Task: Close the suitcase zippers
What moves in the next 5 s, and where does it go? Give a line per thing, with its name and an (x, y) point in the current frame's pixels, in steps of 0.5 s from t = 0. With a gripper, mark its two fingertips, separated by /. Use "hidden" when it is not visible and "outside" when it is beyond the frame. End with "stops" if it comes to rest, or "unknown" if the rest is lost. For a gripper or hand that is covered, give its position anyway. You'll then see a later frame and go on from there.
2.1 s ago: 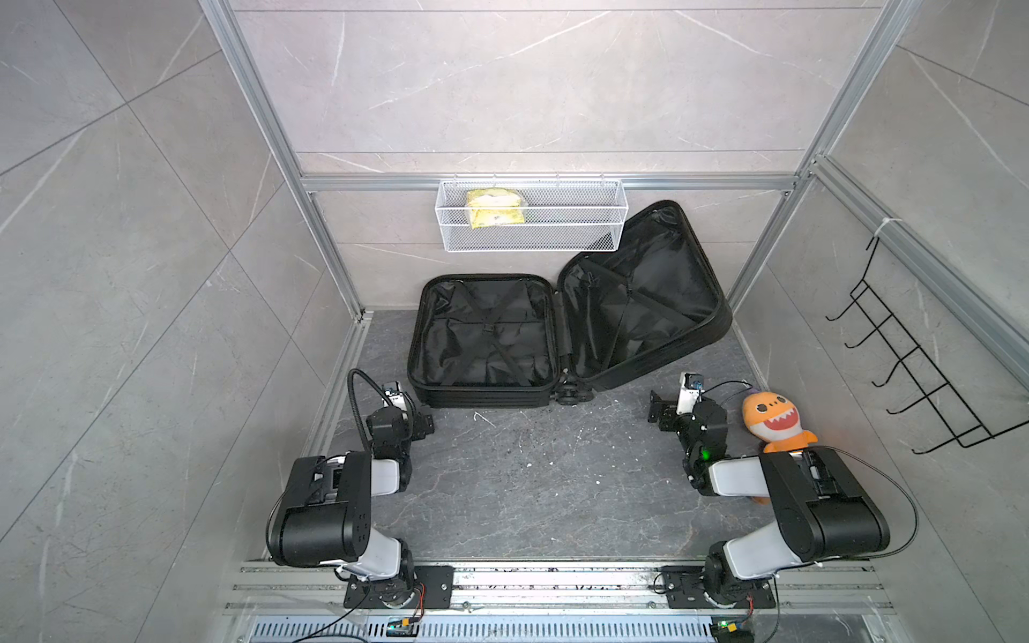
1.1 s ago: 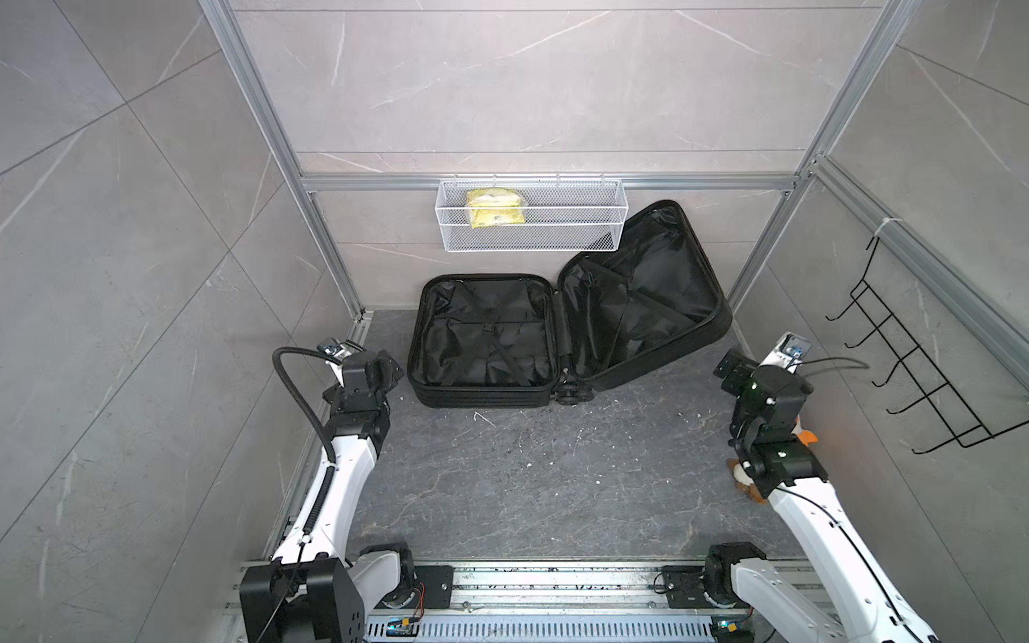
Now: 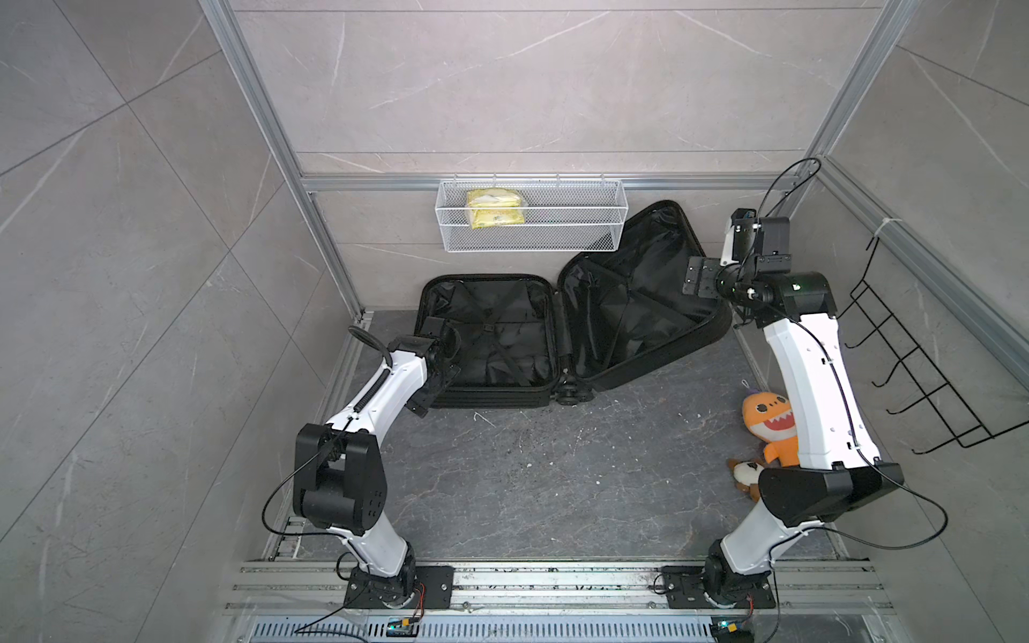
black hard-shell suitcase: (569, 318) (569, 320) (563, 329) (537, 348) (503, 361) (497, 356) (508, 349) (437, 362) stops
robot's left gripper: (420, 408)/(443, 380) (434, 400)/(441, 391) (423, 399)/(424, 398) (389, 414)/(390, 412) (378, 386)/(380, 383) (403, 374)/(405, 372) (460, 363)/(463, 360) (533, 375)/(534, 375) (461, 384)/(479, 373) (319, 397)/(368, 373) (272, 362)/(325, 346)
robot's right gripper: (691, 272)/(742, 276) (682, 285)/(730, 287) (688, 316)/(735, 319) (676, 374)/(716, 380) (636, 422)/(669, 426) (631, 423)/(664, 426) (626, 420)/(658, 422) (590, 408)/(620, 412) (605, 411)/(624, 416) (612, 406)/(624, 410) (612, 406)/(624, 410)

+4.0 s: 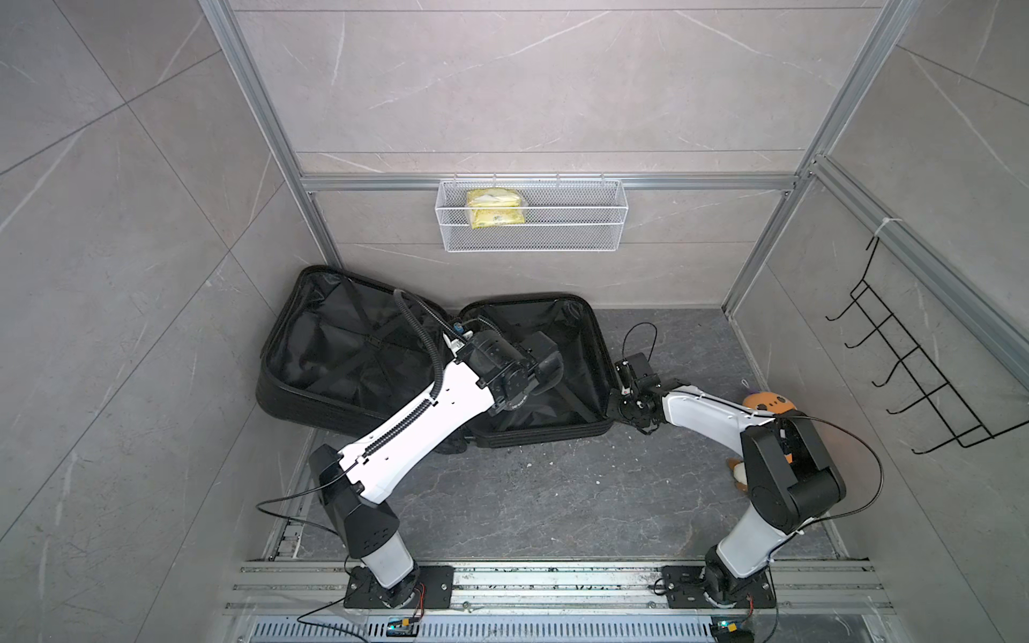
black hard-shell suitcase: (436, 358) (437, 359) (439, 360) (439, 360) (439, 360) (441, 360) (449, 365) (463, 362) (482, 357) (494, 354) (449, 355)
robot's left gripper: (461, 384)/(479, 373) (319, 397)/(368, 373) (272, 362)/(325, 346) (251, 348)/(306, 333) (272, 351)/(299, 343) (285, 345)/(288, 345) (304, 342)/(307, 342) (356, 319)/(360, 319) (435, 293)/(441, 292) (535, 316)/(535, 316) (547, 338)/(547, 338)

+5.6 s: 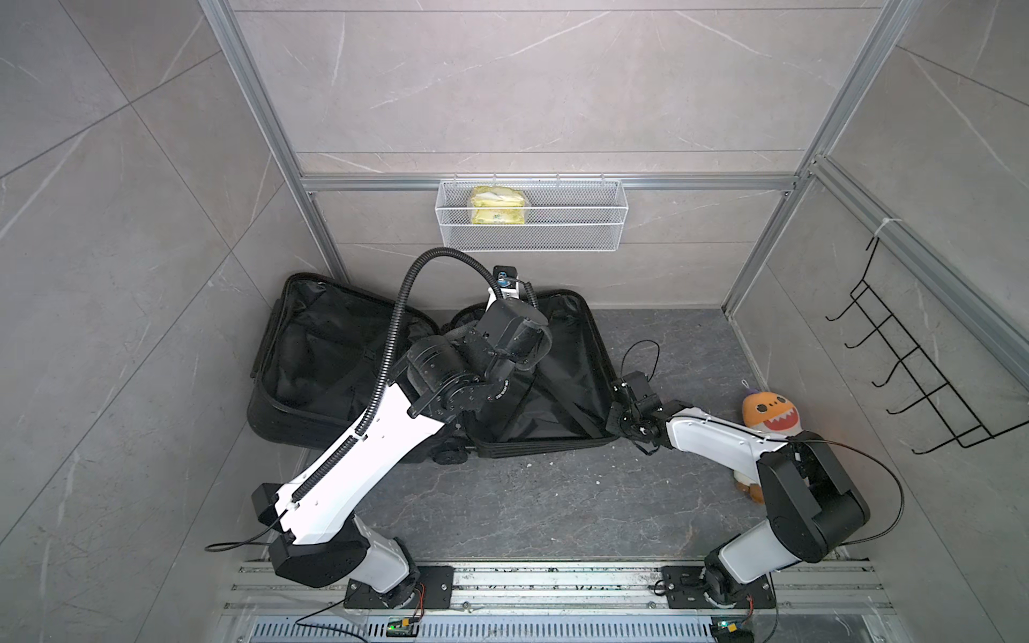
black hard-shell suitcase: (434, 370) (455, 370) (457, 370) (457, 370) (458, 373) (464, 370) (478, 365) (500, 362) (515, 358) (528, 357) (549, 361)
robot's left gripper: (508, 328)/(515, 329) (359, 333)/(381, 328) (305, 336)/(332, 325) (288, 331)/(315, 321) (305, 326)/(306, 326) (325, 314)/(327, 314) (380, 294)/(382, 293) (463, 278)/(464, 278) (499, 275)/(499, 275) (558, 282)/(558, 282) (644, 304)/(650, 304)
robot's right gripper: (613, 422)/(619, 424) (637, 430)/(642, 432) (637, 430)/(643, 432) (637, 430)/(642, 432) (639, 430)/(644, 432) (639, 431)/(644, 432) (634, 433)/(639, 434) (633, 433)/(638, 435) (633, 434)/(638, 435) (637, 439)/(642, 440) (634, 443)/(649, 448)

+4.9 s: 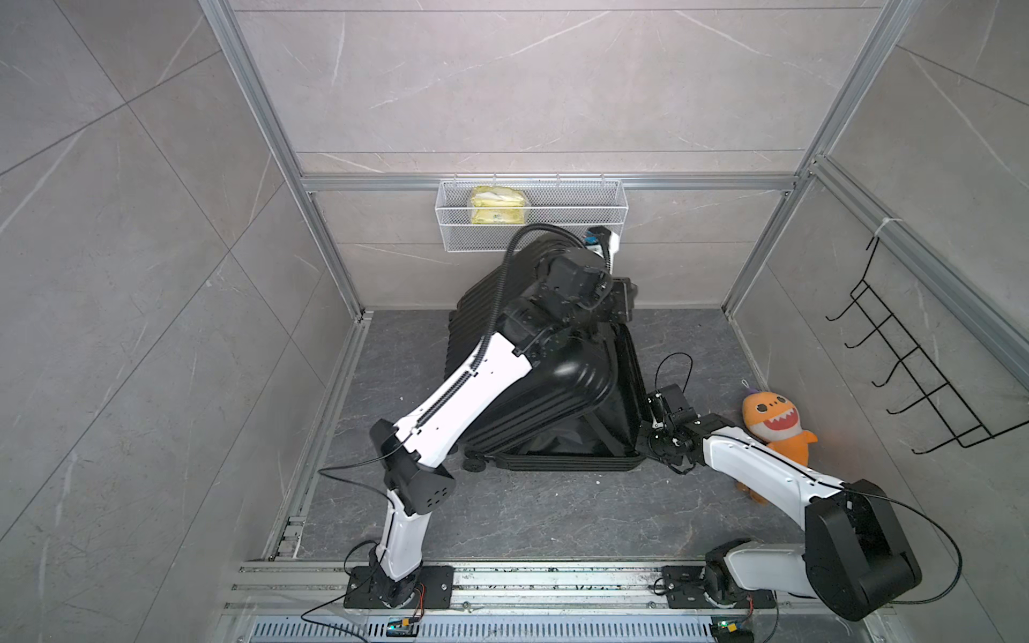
black hard-shell suitcase: (545, 358) (574, 378) (580, 374) (581, 378) (580, 381) (580, 381) (580, 381) (579, 382) (571, 383) (553, 377) (551, 375)
robot's left gripper: (628, 291)/(633, 291) (613, 329)/(645, 331) (530, 337)/(564, 343) (484, 363)/(519, 368) (451, 394)/(487, 397) (481, 408)/(509, 428) (495, 417)/(503, 454) (501, 417)/(505, 446) (514, 440)/(518, 459) (532, 445)/(545, 460) (556, 441)/(573, 450)
robot's right gripper: (635, 444)/(649, 449) (664, 441)/(687, 451) (682, 436)/(692, 439) (714, 415)/(737, 420) (674, 414)/(697, 419) (663, 418)/(685, 421) (648, 425)/(667, 424) (634, 440)/(652, 439) (639, 441)/(660, 442) (623, 411)/(643, 412) (623, 416)/(643, 412)

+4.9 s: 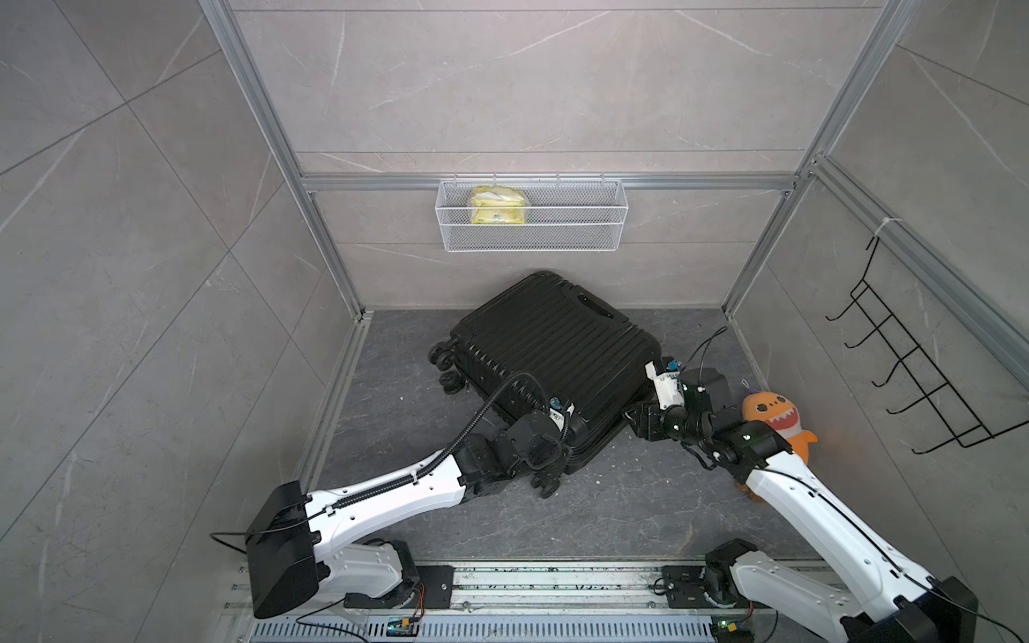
black hard-shell suitcase: (551, 375) (546, 379) (527, 376) (514, 364) (514, 358) stops
robot's left gripper: (553, 441)/(570, 451) (570, 453)/(589, 462) (575, 447)/(595, 453) (582, 427)/(601, 428) (594, 411)/(612, 408) (593, 402)/(611, 398) (592, 396)/(622, 390) (516, 358)/(556, 361) (409, 404)/(451, 400) (423, 400)/(453, 395) (435, 404)/(452, 401)
robot's right gripper: (622, 411)/(643, 408) (622, 425)/(642, 423) (609, 411)/(629, 409) (597, 396)/(616, 393) (615, 406)/(635, 403) (611, 442)/(626, 439) (596, 442)/(611, 439) (591, 441)/(608, 437) (582, 447)/(599, 442) stops

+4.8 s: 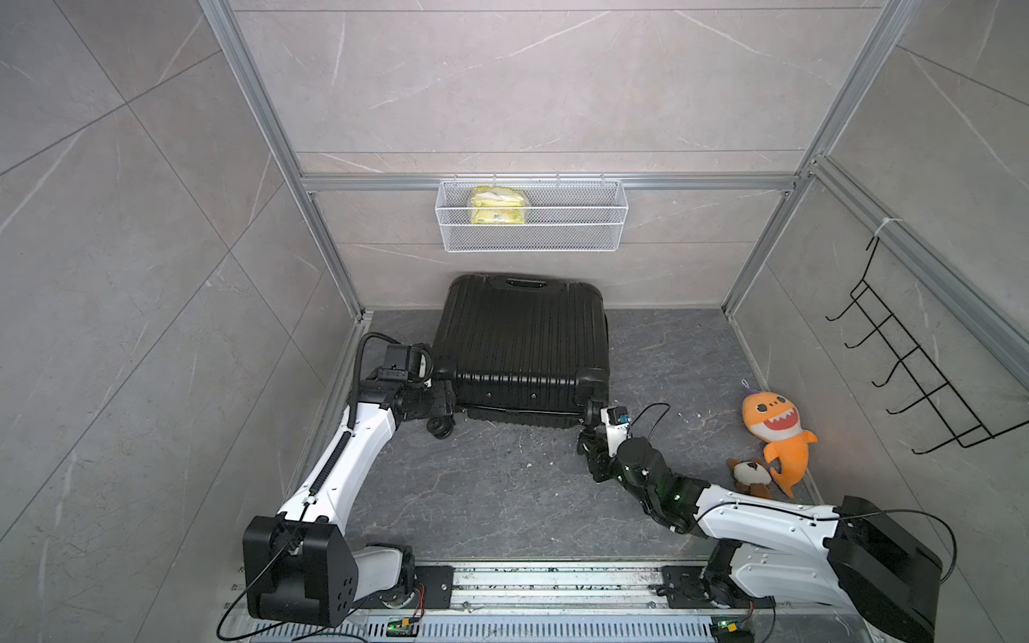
robot's left gripper: (428, 404)/(455, 400) (437, 410)/(453, 407) (434, 420)/(451, 416) (432, 421)/(450, 417) (427, 422)/(444, 418) (424, 426)/(442, 422) (431, 427)/(448, 420) (433, 427)/(450, 420) (431, 428)/(448, 421) (414, 426)/(432, 421) (409, 403)/(426, 402)
robot's right gripper: (581, 440)/(597, 436) (580, 433)/(594, 429) (578, 422)/(591, 419) (577, 421)/(588, 419) (591, 421)/(592, 421) (592, 438)/(605, 436) (578, 434)/(593, 429) (573, 422)/(588, 418) (583, 420)/(584, 420) (594, 425)/(595, 425) (592, 422)/(593, 422)

